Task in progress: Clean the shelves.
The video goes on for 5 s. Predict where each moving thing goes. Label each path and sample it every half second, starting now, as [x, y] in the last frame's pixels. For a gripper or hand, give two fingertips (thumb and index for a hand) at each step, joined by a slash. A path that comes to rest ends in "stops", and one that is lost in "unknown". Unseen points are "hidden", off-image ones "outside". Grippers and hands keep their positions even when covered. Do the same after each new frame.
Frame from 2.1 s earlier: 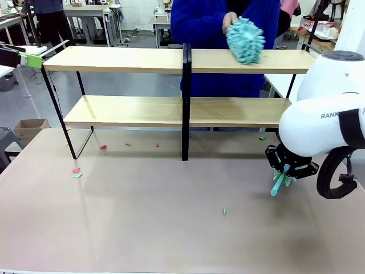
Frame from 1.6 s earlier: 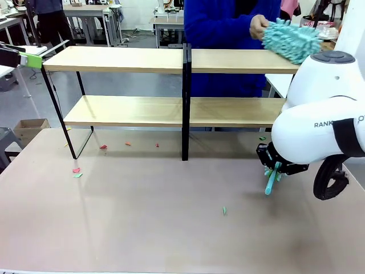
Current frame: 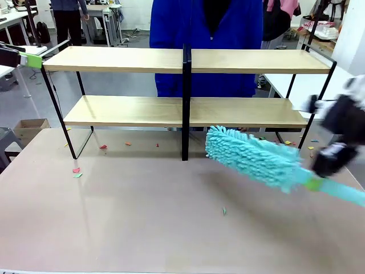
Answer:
turquoise microfiber duster: [285, 167] [318, 148] [324, 110] [321, 119] [310, 134] [285, 167] [285, 174] [283, 172] [281, 171] [279, 170] [278, 168]
turquoise microfiber duster: hidden hidden hidden [161, 108] [164, 92] [169, 125] [142, 125] [127, 122] [113, 119] [110, 119] [117, 124]
red paper scrap: [103, 147] [103, 147] [103, 147] [103, 147] [103, 147] [103, 147] [99, 147] [80, 145] [61, 142] [49, 141] [49, 141]
orange paper scrap: [128, 144] [128, 144] [128, 144] [128, 144] [128, 144] [128, 144] [123, 143] [97, 140] [71, 136] [56, 134] [56, 134]
tiny red paper scrap: [157, 145] [157, 145] [157, 145] [157, 145] [157, 145] [157, 145] hidden hidden hidden hidden [88, 143]
hand on the left: outside [163, 126]/[159, 130] [161, 118]/[158, 123] [156, 83]/[153, 89] [158, 66]/[153, 71] [168, 92]/[163, 97] [150, 94]/[145, 98] [142, 94]/[137, 97] [134, 95]/[129, 97] stops
robot's right gripper: [313, 187]/[310, 188] outside outside outside outside [323, 187]/[322, 189] [324, 191]/[323, 192] outside [357, 196]/[356, 198] [302, 179]/[299, 179] [300, 187]/[297, 187]

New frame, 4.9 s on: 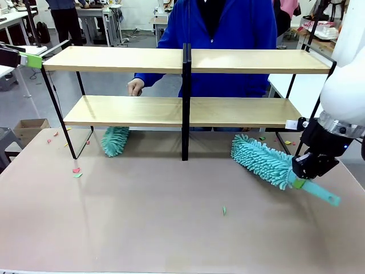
turquoise microfiber duster: [279, 169] [271, 166] [274, 162] [274, 159] [275, 157] [286, 156] [311, 158] [336, 160] [342, 119] [340, 112] [335, 117]
turquoise microfiber duster: [121, 124] [98, 122] [95, 116] [99, 117] [104, 117] [115, 117] [137, 116] [160, 114] hidden hidden hidden
green paper scrap: [262, 138] [262, 138] hidden hidden hidden hidden hidden [250, 136] stops
yellow paper scrap: [288, 143] [288, 143] [288, 143] hidden hidden hidden hidden hidden [315, 141] stops
pink paper scrap: [294, 143] hidden hidden hidden hidden hidden hidden hidden [321, 145] stops
hand on the left: [135, 95]/[130, 96] [120, 94]/[115, 95] [121, 91]/[116, 91] [124, 91]/[118, 92] [126, 91]/[121, 93] [132, 92]/[126, 94] [141, 94]/[136, 97] [151, 96]/[146, 99] [172, 126]/[169, 130] [169, 126]/[165, 130] [167, 126]/[163, 130]
robot's right gripper: [300, 188]/[296, 188] [291, 185]/[288, 185] [287, 182]/[283, 182] [298, 183]/[294, 181] [282, 169]/[279, 167] [271, 172]/[267, 171] [336, 195]/[332, 194] outside outside outside outside

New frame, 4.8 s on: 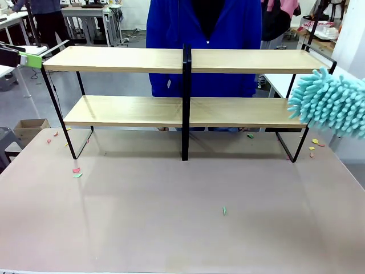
turquoise microfiber duster: [339, 107] [328, 132] [294, 166] [277, 175] [263, 169] [264, 161] [271, 157] [278, 154] [284, 153] [282, 153] [280, 153]
turquoise microfiber duster: hidden [174, 123] [184, 123] [182, 123] [178, 123] stops
robot's right gripper: outside outside [339, 183]/[339, 185] [325, 188]/[325, 190] [287, 187]/[285, 188] [279, 179]/[276, 180] [272, 167]/[270, 166] [282, 166]/[278, 165] [289, 163]/[285, 162] [276, 163]/[272, 162] [282, 169]/[278, 168]

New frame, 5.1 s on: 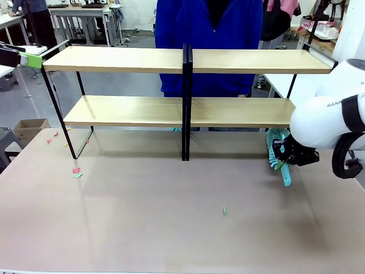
turquoise microfiber duster: [279, 153] [280, 152] [287, 158] [321, 189] [335, 186] [336, 123] [336, 84] [335, 77] [336, 78] [336, 78] [326, 123]
robot's left gripper: [40, 63]/[25, 53] [40, 63]/[25, 53] [40, 63]/[25, 53] [40, 63]/[25, 53] [40, 63]/[25, 53] [40, 63]/[25, 53] [40, 63]/[25, 53] [40, 63]/[25, 53] [40, 63]/[25, 53] [40, 63]/[25, 53] [57, 88]/[54, 85]
robot's right gripper: [283, 169]/[279, 167] [286, 169]/[282, 168] [286, 165]/[282, 163] outside outside outside outside outside outside outside outside

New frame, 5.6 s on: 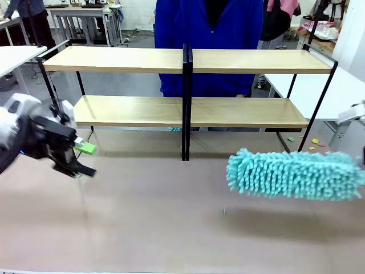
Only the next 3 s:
turquoise microfiber duster: [314, 176] [301, 183] [297, 199] stops
robot's left gripper: [93, 153]/[94, 173] [99, 156]/[101, 178] stops
robot's right gripper: outside [355, 181]/outside [364, 142]/outside [364, 136]/outside [346, 144]/[356, 128] [353, 139]/[362, 124] [353, 140]/[362, 124]

